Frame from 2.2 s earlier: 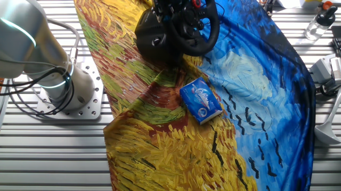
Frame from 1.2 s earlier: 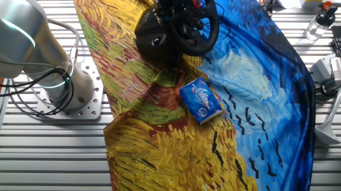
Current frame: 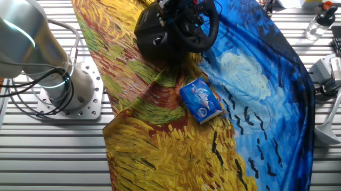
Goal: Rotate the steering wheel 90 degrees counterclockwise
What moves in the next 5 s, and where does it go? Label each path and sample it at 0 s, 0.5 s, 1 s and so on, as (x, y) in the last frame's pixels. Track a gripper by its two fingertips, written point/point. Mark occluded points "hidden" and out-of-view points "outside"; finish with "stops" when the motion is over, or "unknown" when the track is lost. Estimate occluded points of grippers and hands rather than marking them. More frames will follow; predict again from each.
gripper: (165, 24)/(171, 21) (165, 24)/(172, 22) (166, 26)/(172, 23) (166, 26)/(173, 24) (167, 28)/(173, 25) (167, 28)/(173, 25) (167, 28)/(173, 26) (168, 30)/(174, 27) (168, 31)/(174, 27) stops

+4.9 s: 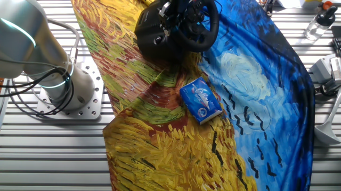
gripper: (170, 32)/(175, 29) (170, 33)/(176, 29) (171, 34)/(176, 30) (172, 35)/(177, 30) (174, 35)/(179, 30) (176, 36)/(181, 30) (177, 35)/(181, 30) (180, 36)/(183, 31) stops

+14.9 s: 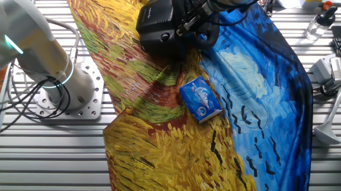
gripper: (180, 33)/(185, 29) (181, 32)/(186, 28) (181, 33)/(185, 29) (181, 34)/(185, 29) (182, 34)/(186, 29) (181, 33)/(186, 29) (181, 33)/(185, 29) (181, 33)/(186, 29) (180, 34)/(188, 27) (178, 34)/(190, 25) (177, 29)/(190, 22)

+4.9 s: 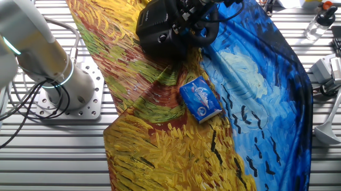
gripper: (177, 30)/(190, 23) (176, 25)/(190, 19) (175, 23)/(189, 19) (173, 26)/(184, 22) (174, 26)/(183, 23) stops

